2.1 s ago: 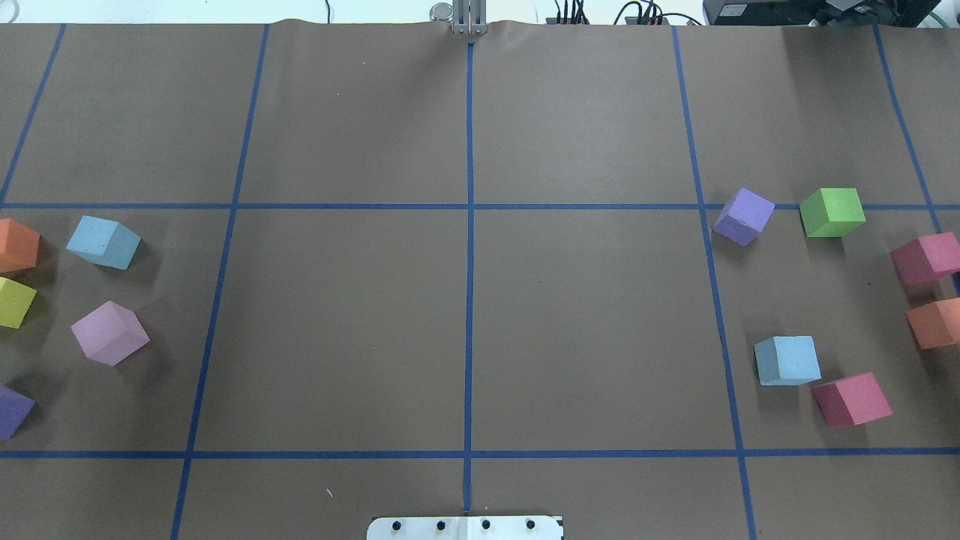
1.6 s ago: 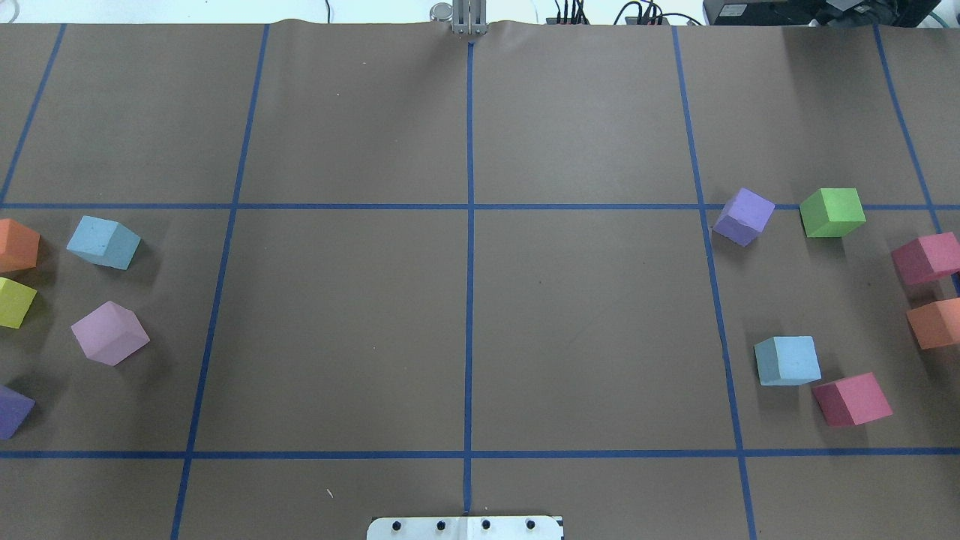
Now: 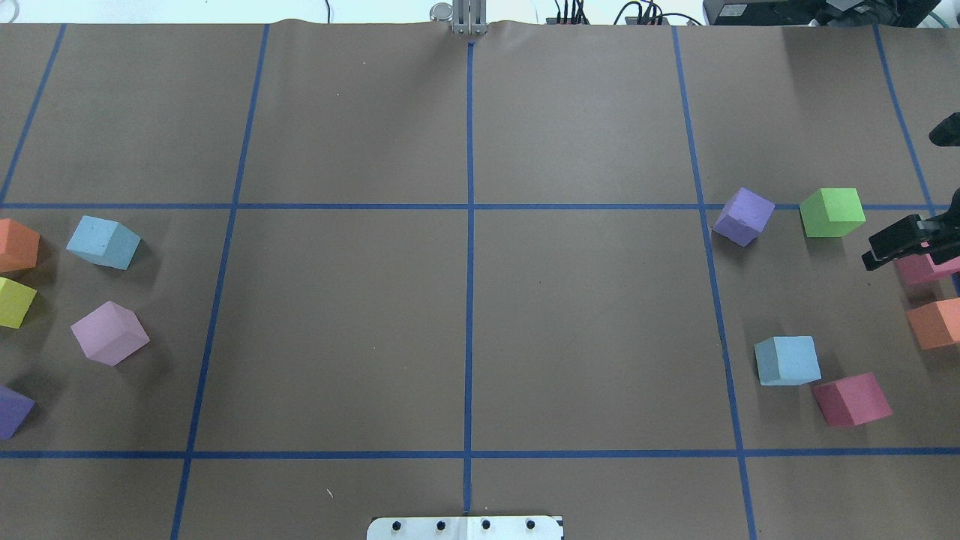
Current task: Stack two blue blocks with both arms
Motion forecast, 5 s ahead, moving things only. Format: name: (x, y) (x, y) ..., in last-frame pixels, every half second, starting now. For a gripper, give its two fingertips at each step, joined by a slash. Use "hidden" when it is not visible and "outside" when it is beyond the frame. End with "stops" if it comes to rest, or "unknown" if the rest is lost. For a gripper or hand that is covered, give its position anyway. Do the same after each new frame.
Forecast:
robot's right gripper: (868, 263)/(931, 258) (825, 301)/(886, 298) (792, 330)/(851, 326) (784, 340)/(840, 334) (776, 346)/(832, 340) (771, 353)/(827, 346) (768, 358)/(824, 353) (765, 358)/(820, 357) (762, 360)/(817, 358) (762, 362)/(809, 361) (763, 362)/(796, 361)

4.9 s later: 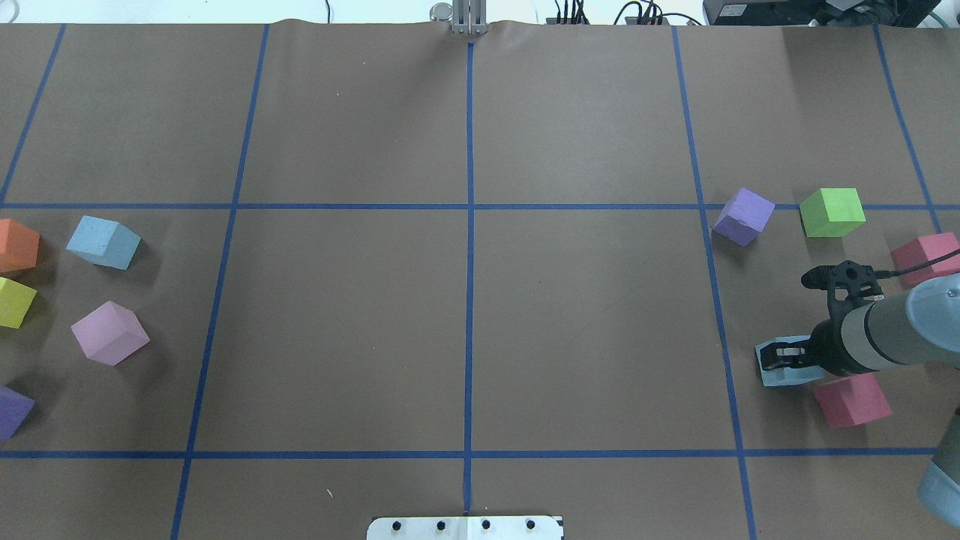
light blue block: (789, 361) (703, 322) (618, 283) (527, 263) (481, 249) (471, 247) (472, 250) stops
robot's left gripper: outside outside outside outside outside outside outside outside outside outside outside/(7, 157)
robot's right gripper: (764, 362)/(797, 362) (724, 317)/(757, 319) (595, 274)/(632, 275) (497, 264)/(534, 263) (454, 250)/(488, 251) (457, 250)/(489, 252) (458, 254)/(489, 256) (455, 257)/(488, 260) (442, 257)/(494, 260) (485, 207)/(539, 209) (662, 136)/(715, 136)

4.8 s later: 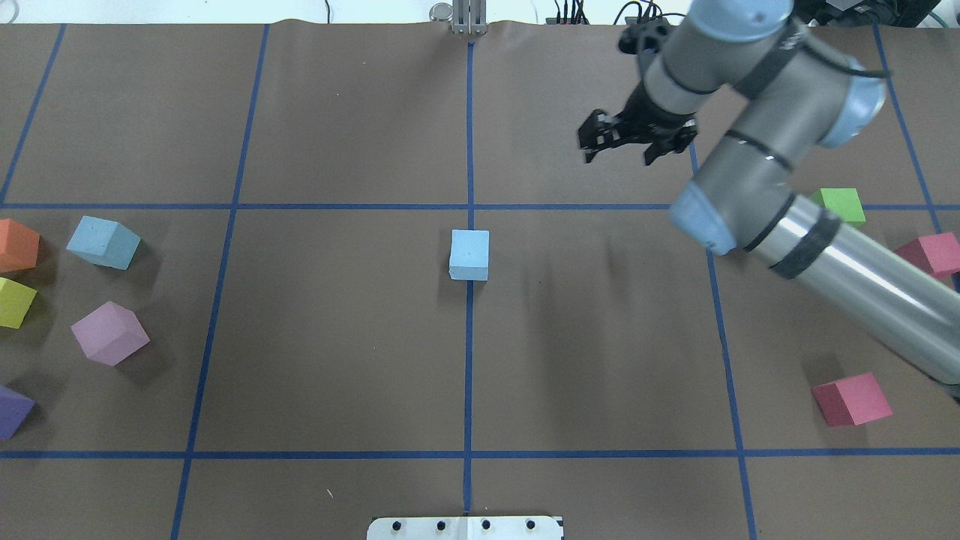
light blue block: (103, 241) (103, 241) (103, 241) (103, 241) (103, 241) (104, 242) (105, 243) (106, 244) (109, 245) (122, 238) (160, 212)
robot's left gripper: outside (26, 166)/(81, 173) (63, 185)/(113, 190) (52, 211)/(102, 214) (67, 224)/(118, 229) (87, 240)/(136, 247) (90, 243)/(140, 252) (90, 245)/(138, 253) (96, 247)/(134, 254) (104, 246)/(137, 252) (144, 219)/(179, 224)
robot's right gripper: (585, 160)/(639, 162) (781, 119)/(834, 116) outside outside outside outside outside outside stops

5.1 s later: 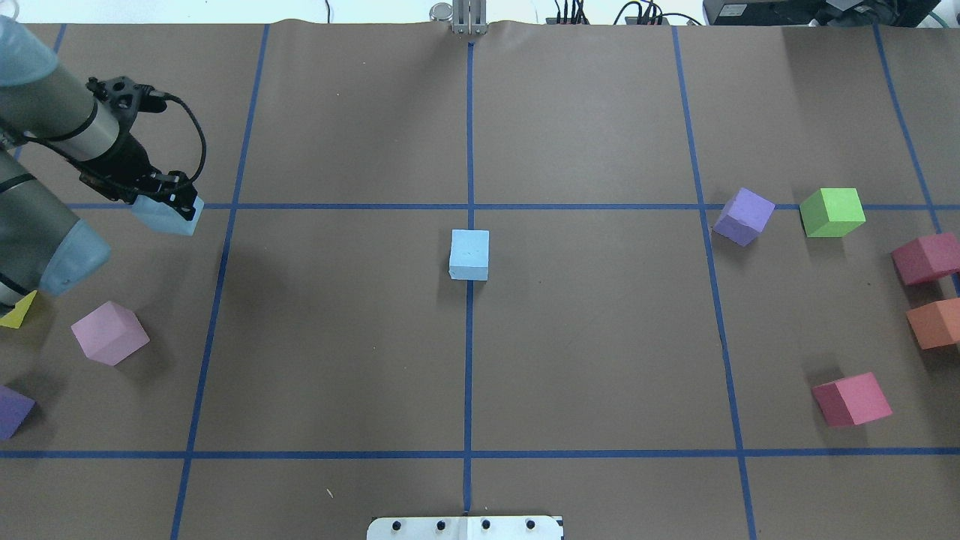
light blue block: (166, 207) (273, 212) (371, 227) (433, 238) (464, 239) stops
robot's left gripper: (156, 211)/(192, 215) (252, 208)/(293, 210) (356, 233)/(396, 234) (420, 243)/(460, 244) (451, 242)/(490, 243) stops

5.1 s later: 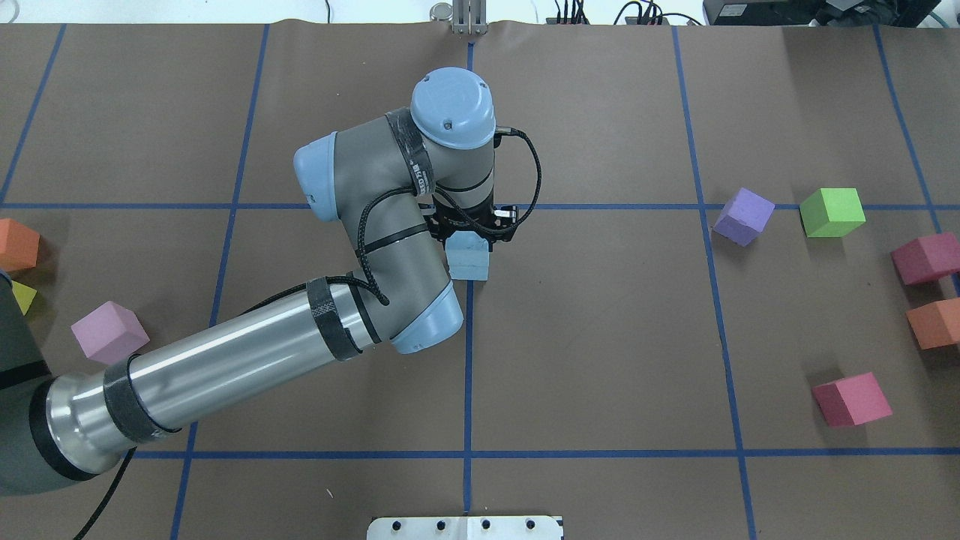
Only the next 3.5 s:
robot's left gripper: (449, 244)/(487, 245) (448, 243)/(488, 244) (442, 231)/(499, 234) (317, 122)/(377, 122) (24, 89)/(80, 105) outside outside outside

